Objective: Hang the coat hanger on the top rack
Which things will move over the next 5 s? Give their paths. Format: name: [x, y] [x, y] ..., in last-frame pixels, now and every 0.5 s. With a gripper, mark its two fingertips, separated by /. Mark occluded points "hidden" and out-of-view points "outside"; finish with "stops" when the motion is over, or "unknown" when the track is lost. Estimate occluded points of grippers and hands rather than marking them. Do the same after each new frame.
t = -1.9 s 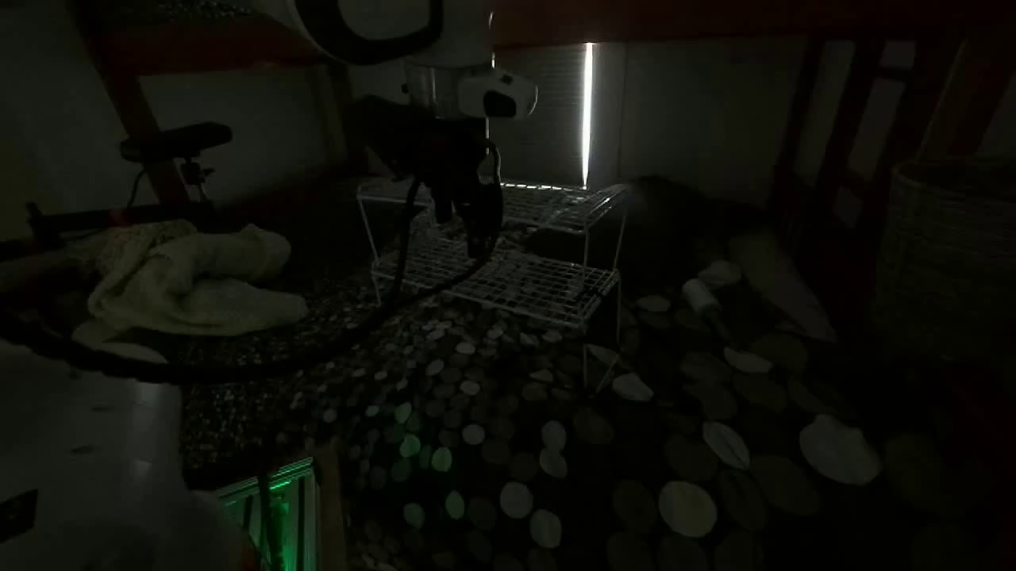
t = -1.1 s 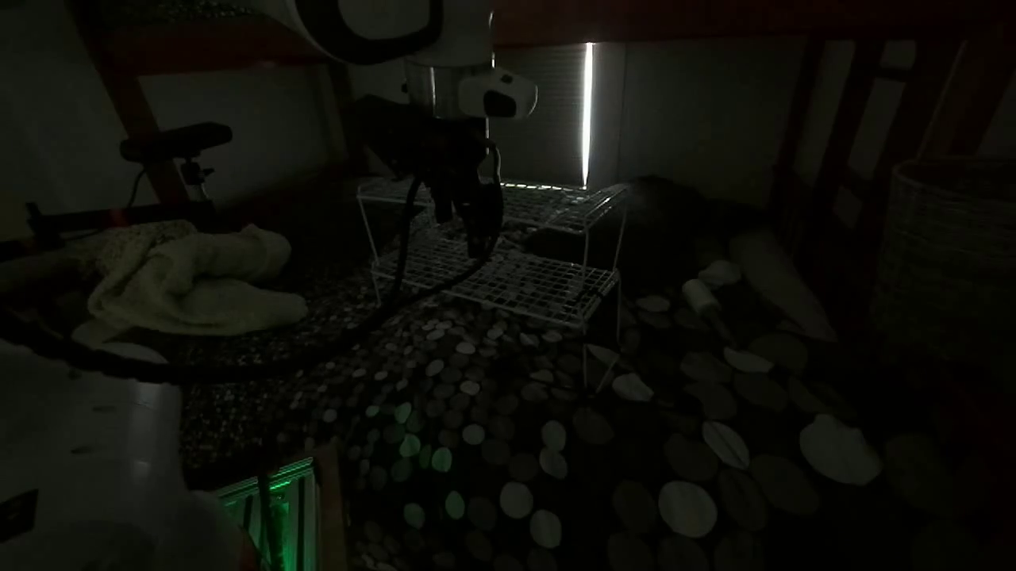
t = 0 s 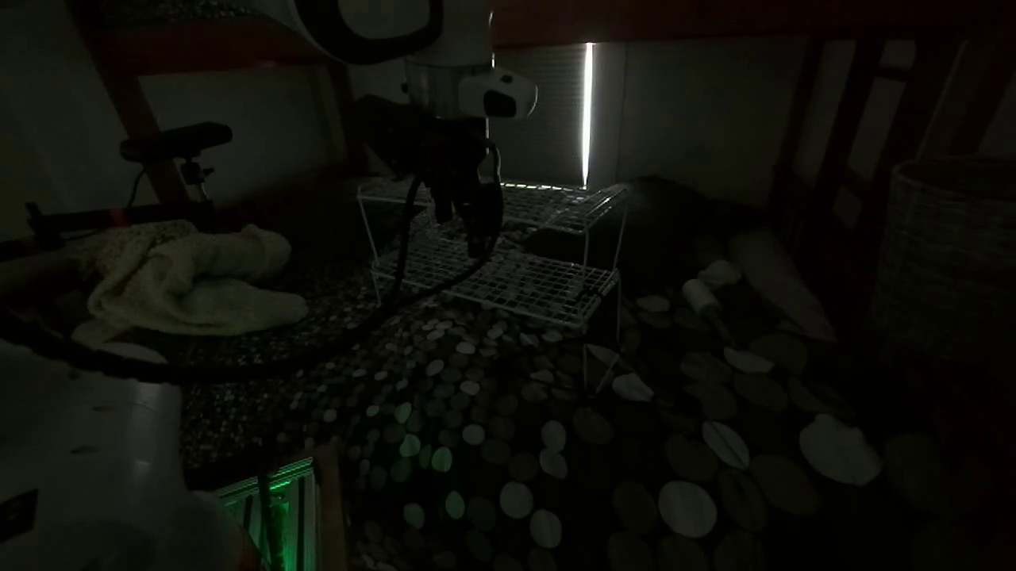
gripper: [479, 256]/[448, 225] [505, 266]/[479, 229] [573, 255]/[562, 212] [602, 272]/[607, 234] [615, 320]/[619, 285] [612, 321]/[619, 289] [609, 346]/[624, 324] [611, 366]/[624, 349] [615, 367]/[624, 347] [611, 370]/[619, 350] [612, 369]/[618, 357]

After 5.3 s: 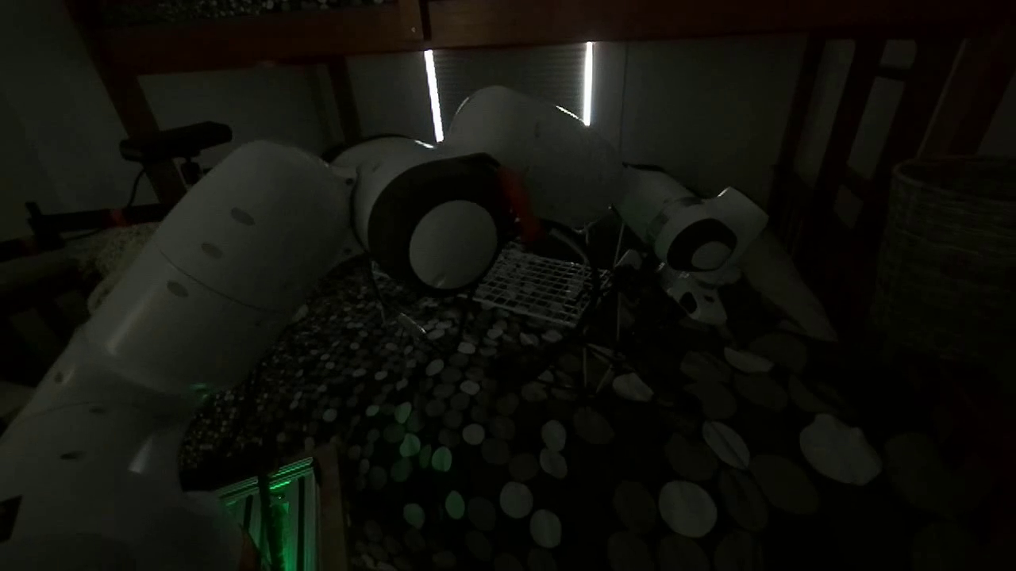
black coat hanger: [606, 374] [616, 379] [626, 384] [633, 387] [601, 370] [590, 363] [583, 358] [573, 344] [563, 327] [561, 311] [564, 306]
gripper: [615, 366]/[618, 360] [628, 362]/[629, 360] [650, 376]/[651, 374] [655, 371]/[655, 370] [632, 349]/[633, 349] [617, 347]/[619, 347] [618, 344]/[619, 344] [601, 321]/[603, 321] [579, 302]/[581, 302] [575, 289]/[578, 290] [573, 288]/[577, 289]

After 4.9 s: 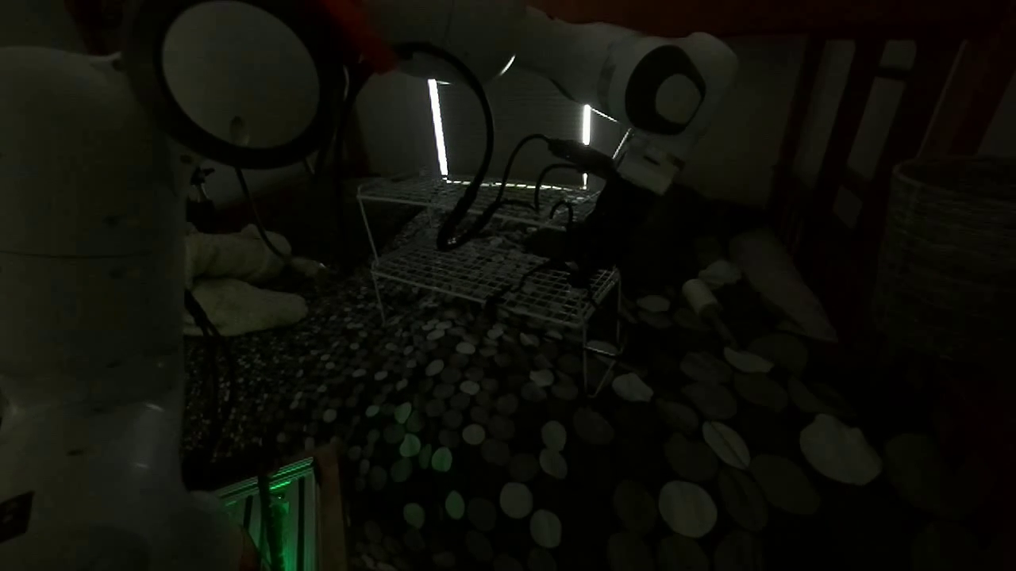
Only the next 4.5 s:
gripper: [574, 287]/[577, 288] [572, 292]/[575, 293] [572, 296]/[575, 297] [563, 294]/[586, 300] [569, 289]/[607, 295] [590, 297]/[621, 295] [602, 286]/[627, 276] [597, 271]/[615, 261] [577, 258]/[594, 252] [578, 261]/[594, 255]

